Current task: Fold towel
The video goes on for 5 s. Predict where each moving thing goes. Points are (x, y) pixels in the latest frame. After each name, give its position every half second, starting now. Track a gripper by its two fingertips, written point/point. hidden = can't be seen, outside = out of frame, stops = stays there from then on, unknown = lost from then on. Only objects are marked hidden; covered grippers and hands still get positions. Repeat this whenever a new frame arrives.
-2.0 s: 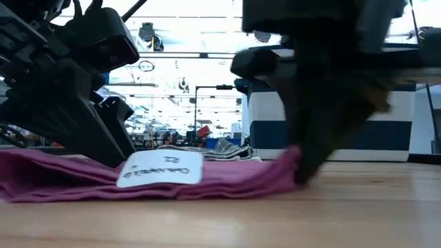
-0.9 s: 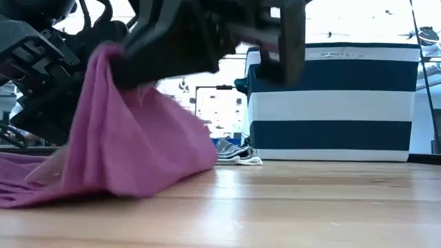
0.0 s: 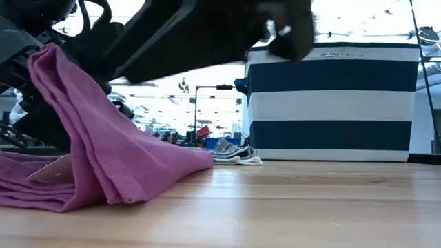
pink towel: (88, 152) (86, 151) (84, 148) (72, 143) (65, 138) (72, 154) (75, 166) (81, 167) (122, 169) (163, 171) (196, 172)
robot's left gripper: (138, 172)/(122, 173) (139, 170)/(122, 171) (129, 136)/(113, 134) (114, 117)/(97, 115) (109, 113)/(93, 114) (86, 105)/(76, 110) (58, 150)/(47, 155) (83, 164)/(74, 166) (113, 160)/(106, 159) (159, 170)/(156, 173) (203, 153)/(208, 157)
robot's right gripper: (124, 93)/(110, 75) (194, 159)/(180, 141) (181, 194)/(170, 176) (150, 176)/(144, 159) (128, 156)/(125, 143) (128, 155)/(126, 143) (137, 162)/(135, 151) (183, 186)/(173, 174) (211, 116)/(199, 114) (262, 122)/(240, 120) (282, 127)/(255, 125)

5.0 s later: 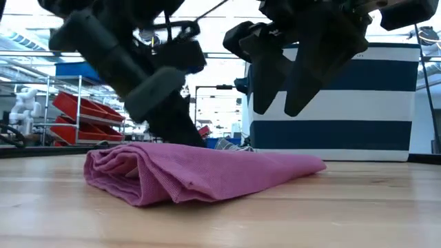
pink towel: (196, 172) (196, 172) (196, 172) (197, 171) (204, 169) (205, 168) (205, 168) (205, 169) (204, 170) (201, 173) (198, 175)
robot's left gripper: (203, 153)/(208, 157) (188, 116)/(185, 109) (167, 165)/(164, 162) (162, 167)/(157, 164) (170, 162)/(166, 159) (180, 135)/(176, 128) (177, 145)/(172, 135) (177, 174)/(175, 167) (178, 170)/(176, 167) (173, 170)/(173, 169) (170, 170)/(170, 170)
robot's right gripper: (282, 127)/(255, 125) (254, 141)/(238, 136) (259, 161)/(244, 158) (261, 178)/(249, 175) (260, 160)/(260, 160) (258, 144)/(258, 144) (258, 144)/(258, 144) (258, 144)/(257, 144) (258, 144)/(258, 144) (268, 146)/(261, 144) (262, 146)/(253, 144)

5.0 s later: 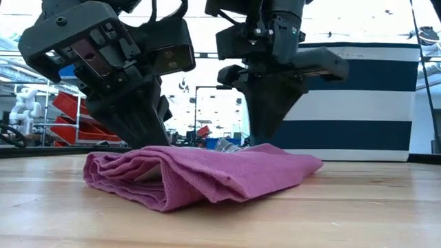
pink towel: (198, 175) (193, 176) (193, 176) (194, 176) (198, 175) (201, 174) (201, 169) (198, 161) (196, 157) (196, 157) (190, 154)
robot's left gripper: (170, 170)/(170, 170) (165, 171)/(165, 171) (166, 171)/(166, 171) (164, 173)/(164, 173) (162, 174)/(162, 174) (171, 161)/(170, 161) (193, 122)/(192, 115) (203, 120)/(202, 111) (182, 163)/(178, 153) (169, 168)/(163, 160) (146, 167)/(141, 163)
robot's right gripper: (262, 146)/(253, 144) (264, 160)/(249, 158) (256, 162)/(239, 159) (263, 177)/(254, 176) (270, 177)/(262, 176) (266, 158)/(266, 158) (266, 153)/(266, 153) (257, 109)/(257, 109) stops

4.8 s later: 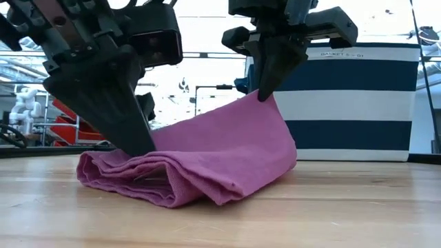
pink towel: (196, 157) (180, 149) (164, 142) (148, 134) (137, 148) (129, 157) (128, 159) (138, 158) (157, 155) (171, 152) (166, 154)
robot's left gripper: (155, 170)/(148, 163) (132, 135)/(132, 134) (101, 104)/(100, 104) (84, 105)/(84, 104) (73, 122)/(73, 122) (70, 149)/(70, 149) (63, 171)/(63, 171) (81, 168)/(81, 168) (89, 154)/(88, 154) (112, 147)/(112, 147) (104, 149)/(104, 149)
robot's right gripper: (257, 109)/(257, 109) (256, 109)/(256, 109) (253, 108)/(253, 108) (231, 106)/(231, 106) (211, 130)/(211, 130) (203, 150)/(203, 150) (224, 175)/(224, 175) (252, 182)/(252, 182) (267, 144)/(267, 144) (242, 136)/(242, 136) (252, 140)/(244, 136)

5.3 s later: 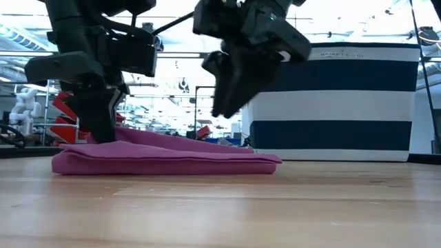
pink towel: (163, 155) (162, 155) (154, 156) (155, 159) (159, 162) (171, 164) (177, 165) (179, 165) (182, 164) (186, 163) (210, 136)
robot's left gripper: (109, 149)/(109, 149) (106, 150)/(106, 150) (98, 150)/(95, 152) (104, 137)/(95, 144) (129, 126)/(111, 124) (107, 137)/(76, 134) (118, 122)/(88, 117) (113, 177)/(86, 191) (105, 183)/(100, 185) (103, 183)/(102, 183) (132, 142)/(131, 143)
robot's right gripper: (224, 127)/(213, 125) (199, 161)/(194, 159) (196, 184)/(195, 183) (199, 190)/(198, 189) (213, 197)/(211, 197) (220, 173)/(212, 171) (255, 165)/(230, 163) (276, 183)/(252, 178) (265, 188)/(252, 185) (271, 186)/(270, 186) (254, 128)/(253, 128)

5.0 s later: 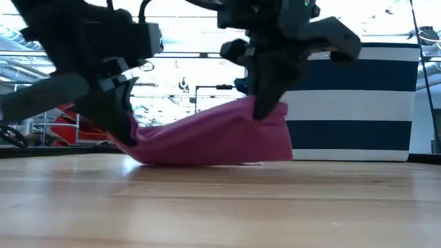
pink towel: (210, 136) (211, 120) (224, 112) (237, 104) (251, 96) (286, 40) (303, 0) (279, 7) (233, 59) (209, 101) (184, 114)
robot's left gripper: (132, 142)/(131, 143) (169, 93)/(169, 93) (183, 85)/(183, 86) (197, 79)/(197, 79) (220, 79)/(219, 79) (253, 25)/(253, 25) outside outside (228, 50)/(227, 50) (208, 78)/(208, 78) (192, 96)/(191, 96)
robot's right gripper: (254, 128)/(253, 128) (247, 111)/(247, 111) (240, 107)/(240, 107) (237, 98)/(237, 98) (255, 80)/(255, 80) (281, 17)/(280, 17) outside outside (236, 34)/(236, 34) (201, 88)/(201, 88) (176, 102)/(176, 102)

